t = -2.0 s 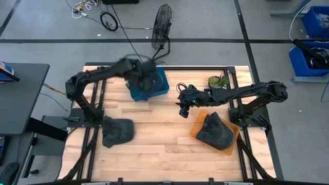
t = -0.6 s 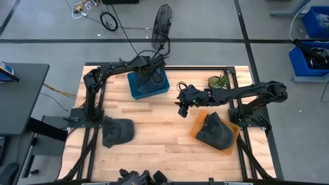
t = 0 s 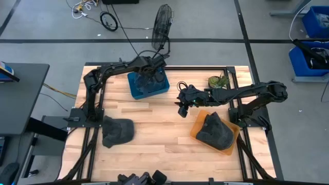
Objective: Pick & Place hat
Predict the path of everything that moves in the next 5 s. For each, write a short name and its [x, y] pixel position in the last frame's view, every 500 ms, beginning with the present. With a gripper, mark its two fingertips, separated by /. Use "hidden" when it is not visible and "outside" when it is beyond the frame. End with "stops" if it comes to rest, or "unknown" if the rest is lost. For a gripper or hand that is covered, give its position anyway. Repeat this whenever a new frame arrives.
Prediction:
dark gray cap: [118, 132] [118, 132] [118, 132] [118, 132] [118, 132] [118, 132] [123, 134] [145, 120] [159, 106] [162, 99] [165, 93]
robot's left gripper: [154, 76]/[154, 77] [154, 80]/[152, 83] [142, 86]/[142, 90] [122, 103]/[122, 107] [112, 124]/[110, 128] [118, 122]/[117, 125] [119, 128]/[119, 129] [140, 112]/[140, 112] [154, 99]/[154, 99] [153, 96]/[153, 96] [159, 90]/[159, 90]
robot's right gripper: [175, 103]/[177, 98] [175, 103]/[177, 98] [177, 104]/[178, 99] [177, 104]/[179, 99] [177, 104]/[179, 99] [177, 104]/[179, 99] [177, 104]/[179, 99] [170, 105]/[171, 100] [169, 102]/[170, 98] [174, 103]/[177, 98] [165, 101]/[169, 95]

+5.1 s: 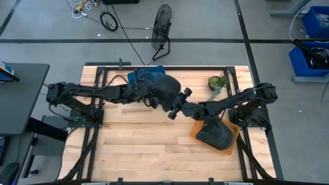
dark gray cap: [166, 92] [165, 93] [164, 94] [171, 95] [188, 102] [204, 110] [216, 124] [216, 133] stops
robot's left gripper: [159, 91]/[160, 91] [161, 95]/[161, 95] [159, 89]/[160, 91] [158, 85]/[160, 89] [158, 85]/[160, 88] [156, 80]/[158, 84] [152, 79]/[154, 82] stops
robot's right gripper: [166, 99]/[171, 93] [170, 95]/[172, 92] [170, 97]/[170, 97] [182, 93]/[182, 93] [201, 101]/[201, 101] [219, 112]/[219, 112] [228, 126]/[228, 126] [228, 135]/[228, 135] [219, 139]/[221, 139] [217, 131]/[221, 131] [218, 139]/[224, 138]

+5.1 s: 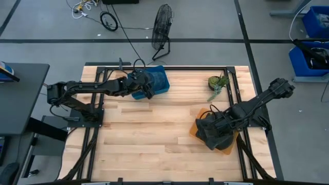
robot's right gripper: [216, 137]/[221, 136] [214, 132]/[214, 132] [206, 125]/[207, 123] [208, 123]/[209, 117] [210, 125]/[210, 123] [213, 123]/[213, 123] [222, 124]/[222, 124] [226, 124]/[226, 124] [218, 124]/[218, 124] [216, 123]/[219, 122] [219, 125]/[224, 123]

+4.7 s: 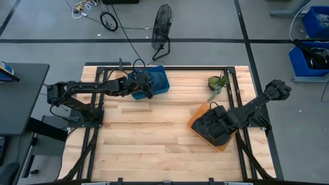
robot's left gripper: [151, 79]/[154, 82] [151, 79]/[154, 82] [151, 79]/[154, 82] [151, 79]/[154, 82] [151, 79]/[154, 82] [148, 75]/[150, 79] [122, 74]/[124, 77] [116, 80]/[118, 84] [120, 85]/[122, 89] [123, 89]/[124, 93] [125, 91]/[126, 95]
robot's right gripper: [216, 123]/[221, 122] [220, 125]/[224, 123] [217, 130]/[217, 130] [216, 130]/[216, 130] [216, 129]/[216, 128] [208, 108]/[208, 107] [219, 98]/[219, 98] [219, 107]/[219, 107] [210, 106]/[210, 106] [206, 109]/[206, 108] [205, 105]/[205, 105]

